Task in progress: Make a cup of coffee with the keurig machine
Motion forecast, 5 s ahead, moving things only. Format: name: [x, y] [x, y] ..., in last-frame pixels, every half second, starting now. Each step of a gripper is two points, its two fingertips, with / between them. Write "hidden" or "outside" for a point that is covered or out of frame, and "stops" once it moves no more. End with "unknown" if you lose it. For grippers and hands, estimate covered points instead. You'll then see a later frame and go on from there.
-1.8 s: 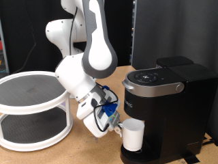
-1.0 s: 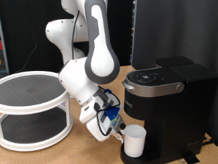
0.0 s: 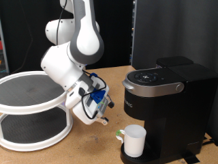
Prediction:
gripper: [112, 130]/[116, 117] [106, 117]/[111, 103] [106, 113]/[110, 99] [105, 97]/[109, 83] [107, 91]/[110, 77] [110, 71]/[112, 58] [109, 54]/[111, 43] [127, 32]/[131, 19] [140, 17]/[144, 1] [140, 35]/[143, 18] [136, 50]/[137, 34]

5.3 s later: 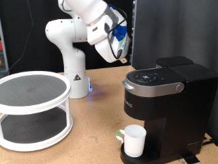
gripper: [133, 55]/[135, 38] [121, 59]/[124, 45] [114, 60]/[114, 47] [113, 57]/[109, 45] [121, 55]/[116, 49] [130, 51]/[123, 45] [148, 45]/[141, 39] [162, 44]/[150, 37] [161, 50]/[148, 43] [159, 62]/[150, 55] [152, 68]/[150, 66]

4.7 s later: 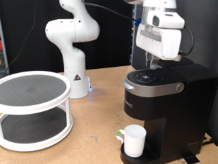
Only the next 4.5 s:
gripper: [157, 65]/[150, 60] [150, 69]/[149, 69] [146, 74]/[146, 74] [144, 75]/[144, 75] [144, 76]/[144, 76] [144, 76]/[144, 76] [142, 76]/[142, 75] [141, 76]/[141, 76] [143, 78]/[143, 78] [143, 77]/[143, 77]

